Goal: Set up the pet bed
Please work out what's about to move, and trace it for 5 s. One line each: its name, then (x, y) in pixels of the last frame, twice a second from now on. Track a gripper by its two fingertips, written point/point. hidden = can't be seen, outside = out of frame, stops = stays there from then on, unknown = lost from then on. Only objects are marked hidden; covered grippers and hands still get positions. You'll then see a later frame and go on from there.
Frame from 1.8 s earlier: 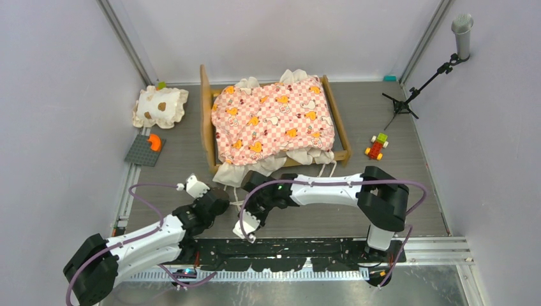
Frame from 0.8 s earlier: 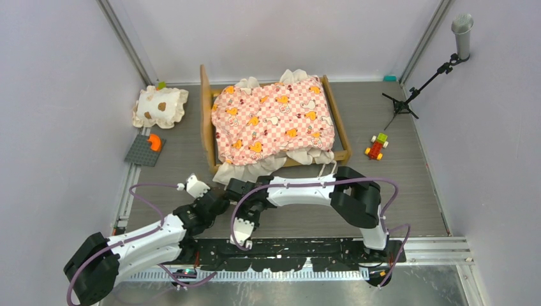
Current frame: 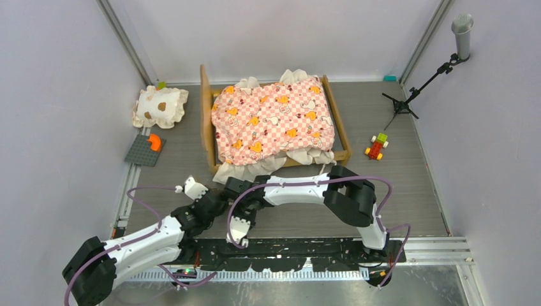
robot's right gripper: (243, 211)/(236, 209) (243, 213)/(236, 211) (239, 216)/(233, 214) (237, 216)/(231, 214) (235, 215)/(235, 215) (237, 216)/(237, 216) (234, 217)/(234, 217) (235, 206)/(235, 206) (235, 199)/(235, 199) (236, 191)/(236, 191) (233, 192)/(233, 192)

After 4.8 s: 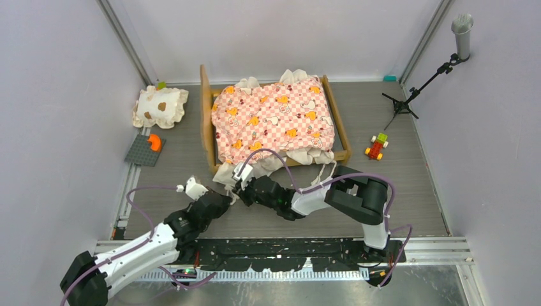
robot's left gripper: (228, 198)/(229, 198) (228, 198)/(229, 197) (230, 196)/(230, 195) (232, 192)/(233, 192) (233, 191)/(235, 190) (227, 194)/(236, 189) (227, 194)/(235, 189) (223, 200)/(232, 194) (217, 204)/(227, 198) (213, 200)/(223, 193) (210, 198)/(218, 192)

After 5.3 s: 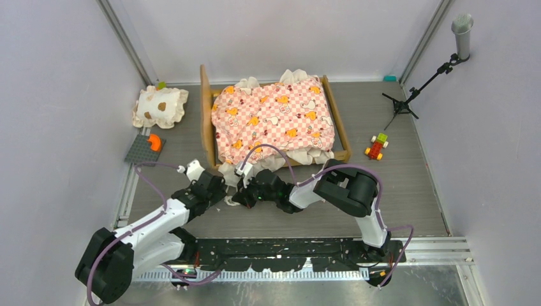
robot's left gripper: (215, 195)/(222, 190) (223, 196)/(225, 194) (225, 196)/(230, 193) (228, 196)/(229, 196) (221, 201)/(222, 201) (220, 201)/(220, 201) (220, 201)/(220, 201) (220, 201)/(220, 201) (220, 201)/(220, 201) (217, 202)/(218, 202) (214, 203)/(214, 203)
robot's right gripper: (232, 199)/(232, 199) (232, 198)/(232, 198) (232, 198)/(232, 198) (232, 198)/(232, 198) (235, 198)/(237, 196) (242, 191)/(246, 187) (236, 187)/(245, 185) (237, 188)/(243, 188) (238, 190)/(238, 190) (243, 190)/(243, 190) (252, 187)/(252, 187)

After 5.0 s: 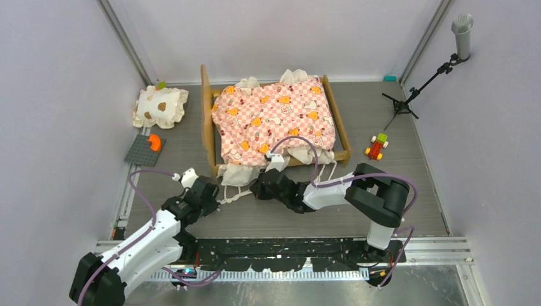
robot's left gripper: (214, 203)/(214, 203) (205, 196)/(205, 196) (191, 187)/(192, 187) (175, 188)/(176, 187) (186, 186)/(186, 186) (186, 185)/(186, 185) (186, 185)/(186, 185) (181, 193)/(193, 181) (192, 200)/(201, 186) (192, 203)/(198, 188) (191, 203)/(196, 187)
robot's right gripper: (252, 187)/(252, 187) (262, 185)/(262, 185) (272, 181)/(272, 181) (281, 180)/(281, 180) (249, 195)/(261, 188) (226, 192)/(239, 182) (227, 185)/(231, 182) (230, 184)/(230, 184) (230, 184)/(230, 184) (237, 183)/(237, 183) (238, 182)/(238, 182)

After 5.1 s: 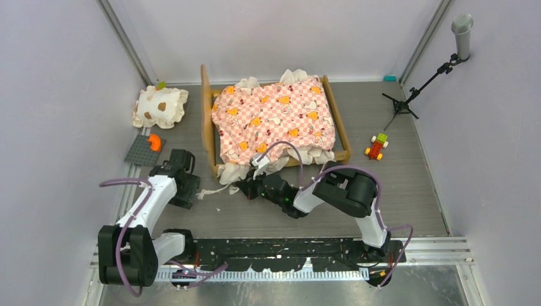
robot's left gripper: (191, 204)/(196, 188) (199, 205)/(203, 189) (201, 206)/(204, 190) (202, 202)/(204, 188) (202, 195)/(204, 180) (204, 196)/(205, 182) (204, 195)/(205, 185) (205, 188)/(205, 187) (189, 191)/(189, 190) (189, 188)/(189, 188) (183, 192)/(182, 188)
robot's right gripper: (237, 182)/(237, 182) (236, 187)/(236, 187) (235, 190)/(235, 190) (234, 192)/(234, 192) (234, 191)/(234, 191) (234, 191)/(234, 191) (234, 191)/(234, 191) (235, 190)/(235, 190) (246, 183)/(246, 183) (259, 174)/(259, 174) (261, 175)/(272, 171)

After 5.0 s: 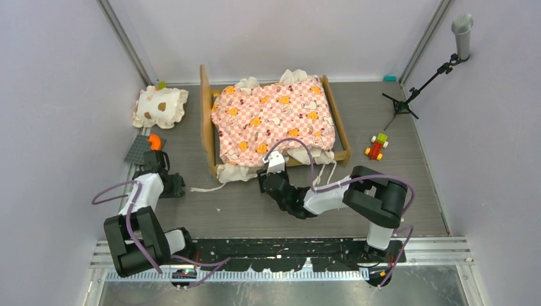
wooden pet bed frame: (273, 123) (273, 123) (273, 123) (273, 123) (274, 122) (276, 120) (273, 126) (262, 144) (255, 156) stops
pink checkered cushion with ties: (274, 126) (274, 126) (274, 126) (274, 126) (276, 123) (279, 119) (279, 121) (270, 134) (261, 145) stops
robot's left gripper: (182, 193)/(182, 187) (178, 198)/(181, 179) (175, 189)/(184, 171) (177, 191)/(187, 174) (178, 192)/(188, 175) (178, 193)/(188, 176) (178, 193)/(188, 176) (167, 190)/(177, 172) (167, 184)/(178, 168) (171, 180)/(182, 165) (174, 183)/(185, 168)
robot's right gripper: (261, 176)/(274, 171) (259, 170)/(282, 163) (220, 113)/(248, 111) (195, 128)/(221, 124) (192, 126)/(214, 123) (209, 131)/(212, 131) (230, 147)/(232, 145) (274, 193)/(275, 189) (285, 158)/(305, 142) (315, 151)/(336, 155) (304, 153)/(323, 157)

